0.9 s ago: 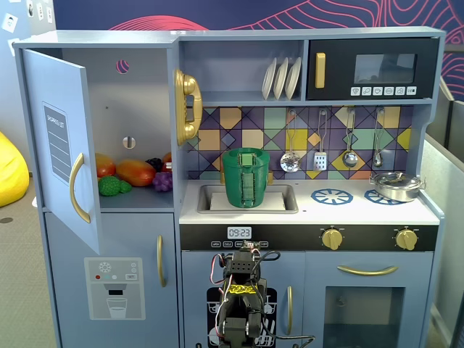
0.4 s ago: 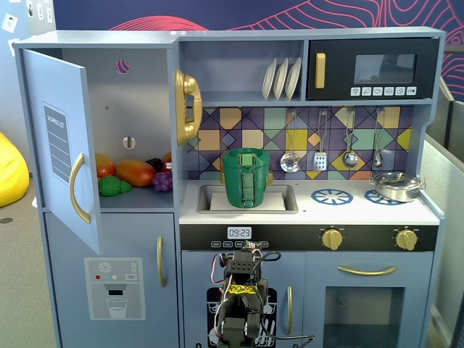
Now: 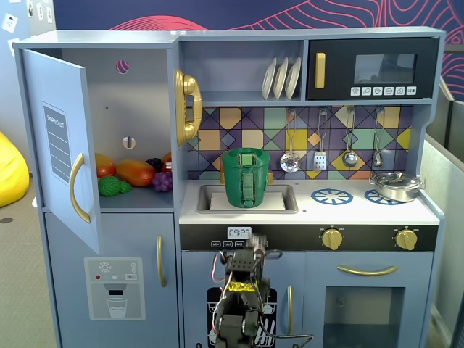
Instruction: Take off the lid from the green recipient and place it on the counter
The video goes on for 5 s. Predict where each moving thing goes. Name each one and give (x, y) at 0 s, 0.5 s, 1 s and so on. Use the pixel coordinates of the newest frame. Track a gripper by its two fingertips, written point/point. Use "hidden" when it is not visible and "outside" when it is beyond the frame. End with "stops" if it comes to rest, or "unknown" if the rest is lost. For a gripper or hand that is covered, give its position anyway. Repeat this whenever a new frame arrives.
green lid: (246, 157) (246, 157) (246, 157) (246, 157) (246, 157) (252, 146) (310, 155) (325, 169) (326, 183) (327, 197) (327, 200)
black robot gripper: (253, 254)/(259, 254) (244, 168)/(252, 168) (242, 158)/(255, 158) (239, 156)/(257, 155) (240, 158)/(253, 158) (245, 148)/(258, 146) (297, 157)/(309, 159) (309, 170)/(322, 173) (307, 182)/(323, 185) (306, 193)/(325, 198) (269, 187)/(285, 191)

